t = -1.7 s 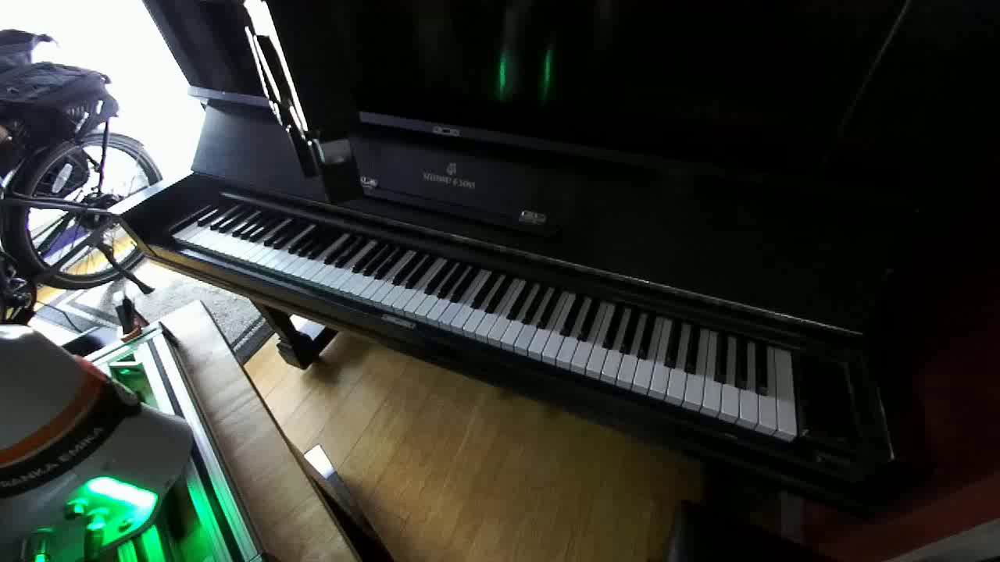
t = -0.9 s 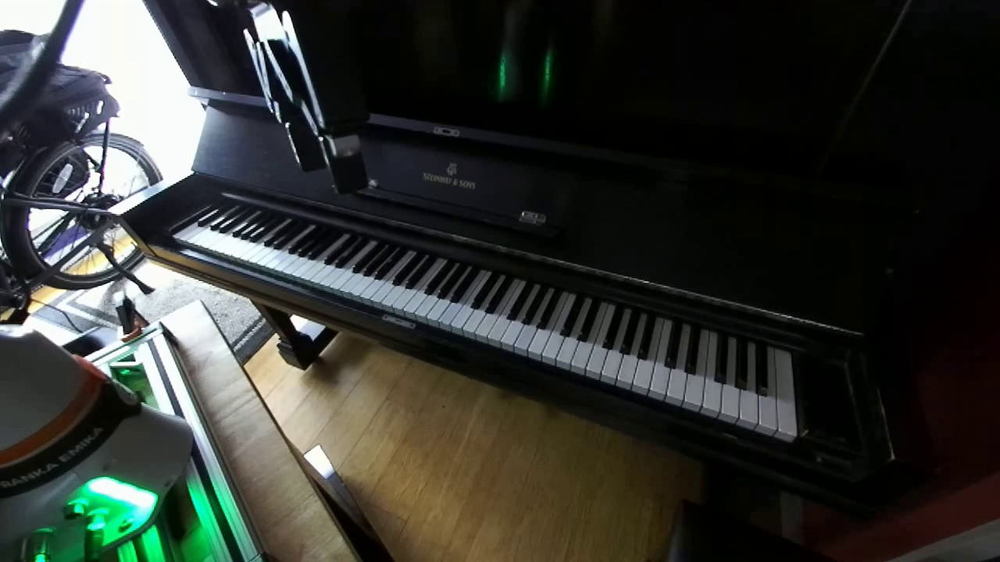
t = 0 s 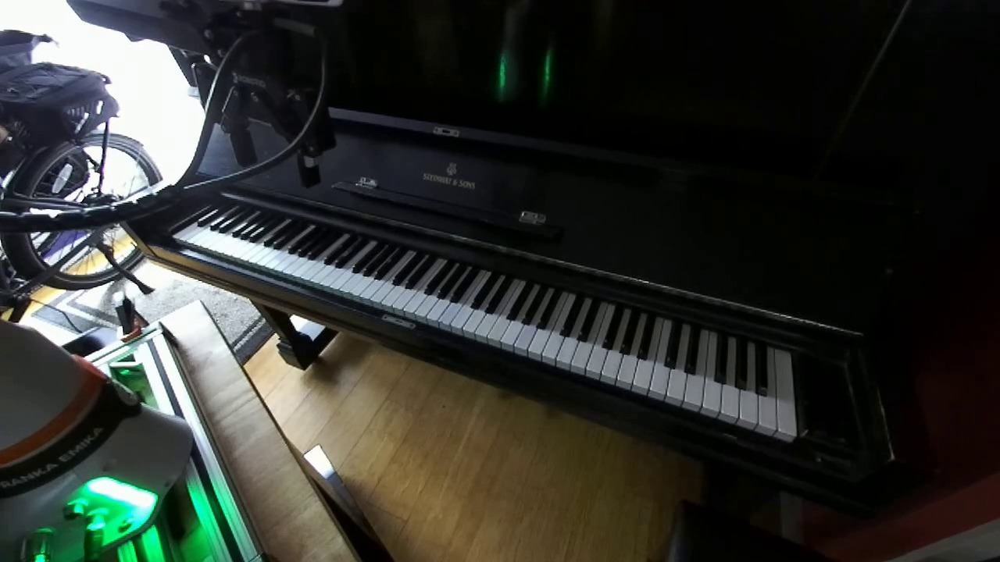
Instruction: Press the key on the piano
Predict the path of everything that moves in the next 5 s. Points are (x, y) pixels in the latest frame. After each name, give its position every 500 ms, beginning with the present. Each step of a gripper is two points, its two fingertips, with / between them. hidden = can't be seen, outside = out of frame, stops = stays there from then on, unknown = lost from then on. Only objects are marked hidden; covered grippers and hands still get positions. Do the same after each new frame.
gripper: (311, 185)/(252, 166) (332, 173)/(273, 159) (373, 189)/(321, 181) (375, 195)/(324, 187) (373, 210)/(323, 202) (380, 234)/(343, 228) (367, 269)/(358, 267) (364, 287)/(364, 287) (367, 289)/(367, 289) (377, 295)/(377, 295) (380, 296)/(379, 296)

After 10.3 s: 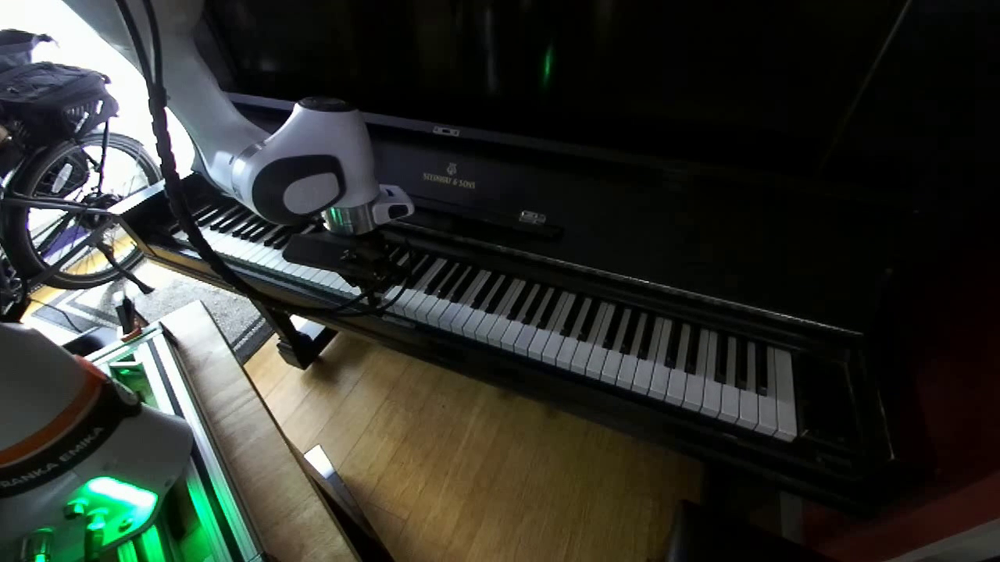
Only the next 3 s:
gripper: (376, 303)/(376, 303) (379, 301)/(379, 301) (386, 288)/(385, 288) (396, 277)/(381, 275) (404, 265)/(364, 260) (402, 248)/(357, 245) (393, 228)/(349, 226)

